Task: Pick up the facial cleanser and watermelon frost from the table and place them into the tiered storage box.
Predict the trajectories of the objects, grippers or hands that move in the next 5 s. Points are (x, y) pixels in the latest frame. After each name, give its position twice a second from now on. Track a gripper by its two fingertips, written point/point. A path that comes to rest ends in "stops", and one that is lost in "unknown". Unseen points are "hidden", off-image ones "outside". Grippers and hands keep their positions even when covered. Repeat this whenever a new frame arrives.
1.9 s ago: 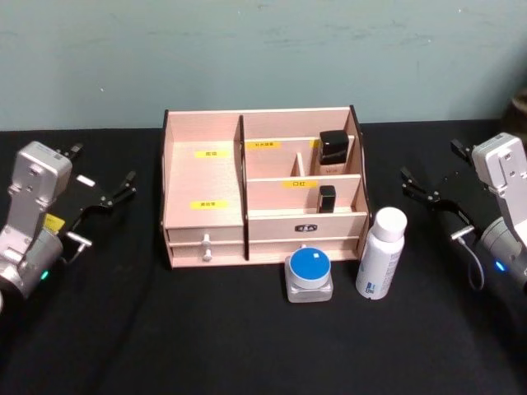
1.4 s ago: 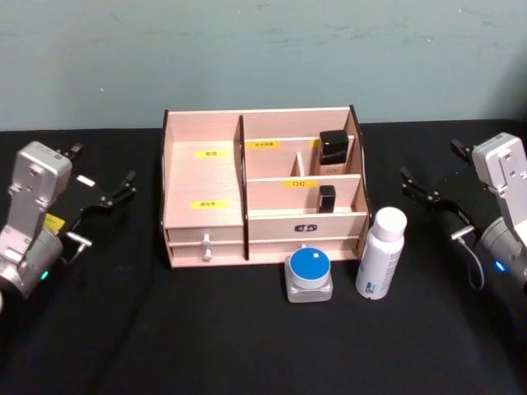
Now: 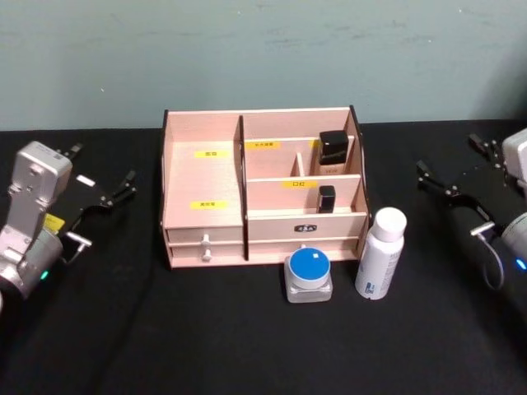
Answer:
robot's right gripper: (423, 165)/(473, 139) (429, 169)/(482, 138) (425, 213)/(476, 179) (414, 260)/(461, 225) (399, 279)/(443, 246) (386, 276)/(428, 245) (369, 266)/(410, 235) (359, 257)/(400, 226) (360, 257)/(401, 226) (366, 251)/(394, 230) (367, 250)/(392, 232)

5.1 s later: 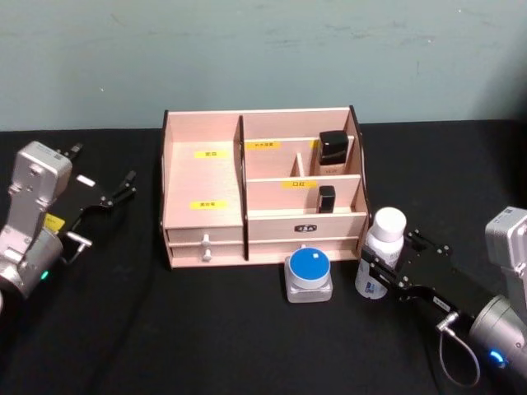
white bottle: (381, 253) (375, 239) (350, 214) (326, 181) (301, 149) (293, 132) (285, 125) (282, 129) (280, 138) (278, 148) (279, 154)
robot's right gripper: (367, 250)/(392, 231) (362, 237)/(386, 216) (336, 215)/(361, 190) (297, 177)/(322, 153) (287, 146)/(312, 124) (280, 125)/(304, 104) (269, 121)/(293, 101) (267, 126)/(291, 107) (266, 136)/(289, 117) (264, 146)/(286, 127) (266, 151)/(289, 132)

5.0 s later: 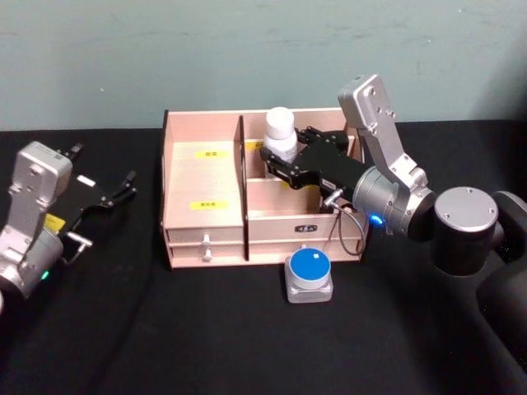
robot's right gripper: (266, 151)/(289, 132) (265, 152)/(290, 131) (260, 155)/(298, 124) (278, 138)/(317, 102) (303, 177)/(346, 136) (318, 250)/(362, 210) (323, 281)/(368, 246) (314, 285)/(357, 254) (308, 288)/(351, 258) (301, 288)/(343, 257) (297, 288)/(338, 257)

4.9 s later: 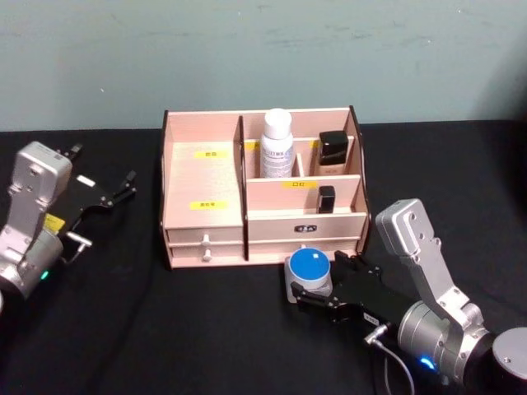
clear jar with blue lid: (309, 276) (309, 276) (308, 276) (308, 276) (308, 276) (307, 276) (307, 276) (296, 261) (272, 235) (226, 202) (219, 192)
robot's right gripper: (297, 288)/(339, 257) (294, 289)/(335, 258) (288, 287)/(329, 256) (290, 287)/(331, 256) (292, 285)/(332, 254) (297, 281)/(326, 258) (297, 280)/(326, 258) (296, 272)/(325, 249) (264, 239)/(293, 211) (218, 209)/(248, 181) (198, 195)/(229, 169)

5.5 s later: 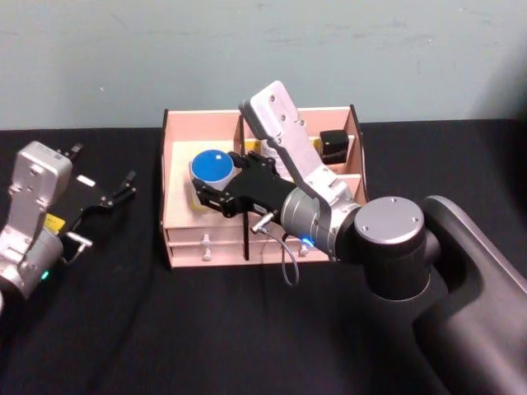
robot's right gripper: (201, 183)/(231, 159) (199, 183)/(229, 160) (199, 186)/(229, 162) (195, 190)/(235, 159) (193, 183)/(236, 148) (221, 145)/(271, 109) (320, 101)/(379, 74) (378, 129)/(436, 110) (378, 161)/(432, 143) stops

